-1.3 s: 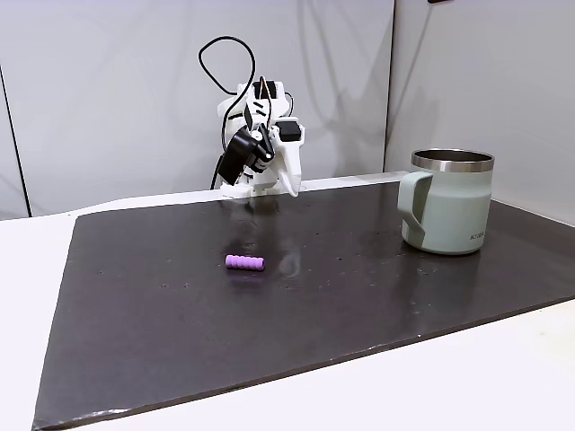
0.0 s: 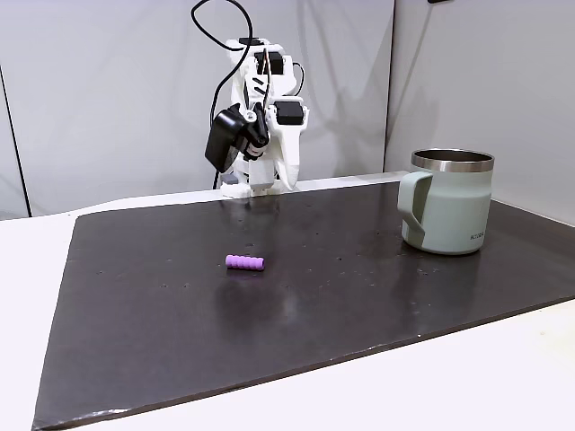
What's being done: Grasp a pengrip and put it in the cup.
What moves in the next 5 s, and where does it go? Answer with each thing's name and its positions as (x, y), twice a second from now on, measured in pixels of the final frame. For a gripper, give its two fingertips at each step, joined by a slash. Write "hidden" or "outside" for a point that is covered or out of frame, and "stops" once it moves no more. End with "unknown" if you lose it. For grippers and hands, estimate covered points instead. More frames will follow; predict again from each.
purple pen grip: (244, 262) (244, 262) (244, 262) (244, 262) (244, 262) (249, 257) (283, 194) (337, 125) (426, 104) (463, 106) hidden
white robot gripper: (292, 189)/(287, 187) (271, 198)/(269, 194) (260, 219)/(259, 213) (255, 242)/(255, 233) (243, 254)/(244, 244) (242, 261)/(243, 253) (276, 199)/(274, 193) (332, 128)/(326, 125) (425, 106)/(414, 106) (471, 103)/(451, 113) (482, 97)/(450, 119)

